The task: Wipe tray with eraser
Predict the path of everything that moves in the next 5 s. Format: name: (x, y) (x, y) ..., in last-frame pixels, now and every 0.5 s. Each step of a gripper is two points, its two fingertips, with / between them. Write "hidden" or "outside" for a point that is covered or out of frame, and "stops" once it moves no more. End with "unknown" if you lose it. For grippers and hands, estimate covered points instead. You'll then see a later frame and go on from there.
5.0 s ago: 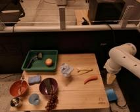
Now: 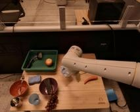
robot's right gripper: (78, 80)/(67, 68) (76, 81)/(64, 70) (73, 81)/(60, 72) (70, 81)/(57, 73) (66, 80)/(57, 75) (66, 80)/(53, 74) (63, 78)/(47, 74) (59, 79)/(42, 79) (56, 80)/(40, 83) (54, 81)/(38, 86) (52, 84)/(38, 89)

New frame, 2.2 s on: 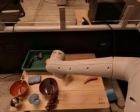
dark rectangular eraser: (49, 86) (49, 86) (49, 86) (49, 86) (49, 86) (49, 86) (49, 86) (49, 86) (48, 85) (47, 82) (43, 72)
robot's right gripper: (65, 80)/(56, 75) (66, 79)/(51, 74) (60, 78)/(44, 76) (58, 79)/(41, 80) (55, 80)/(39, 84) (52, 83)/(38, 88) (52, 84)/(38, 90) (52, 84)/(40, 89) (50, 85)/(43, 87) (50, 80)/(41, 82) (46, 70)/(37, 71)

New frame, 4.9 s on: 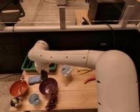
dark rectangular eraser: (44, 73) (40, 66) (35, 65) (35, 65) (36, 64) (36, 64) (36, 63) (39, 63) (41, 63) (44, 63) (44, 63)
robot's right gripper: (47, 72)/(38, 73) (42, 65)/(34, 65) (38, 64)/(29, 63) (35, 62)/(33, 61) (37, 61)/(36, 60) (36, 62)/(35, 61) (36, 62)/(36, 61) (40, 62)/(40, 61) (44, 62)/(43, 61) (46, 62)/(46, 61) (43, 61)/(43, 60)

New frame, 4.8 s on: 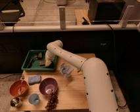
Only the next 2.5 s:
dark rectangular eraser: (46, 63) (42, 62) (41, 63) (43, 63) (45, 62) (47, 61)
round orange peach: hidden (47, 60) (47, 59) (46, 57) (46, 56) (46, 55)
robot's right gripper: (45, 62)/(45, 61) (41, 60)/(41, 59) (39, 62)/(39, 61) (44, 62)/(43, 61) (47, 60)/(47, 59) (44, 58)/(44, 58)

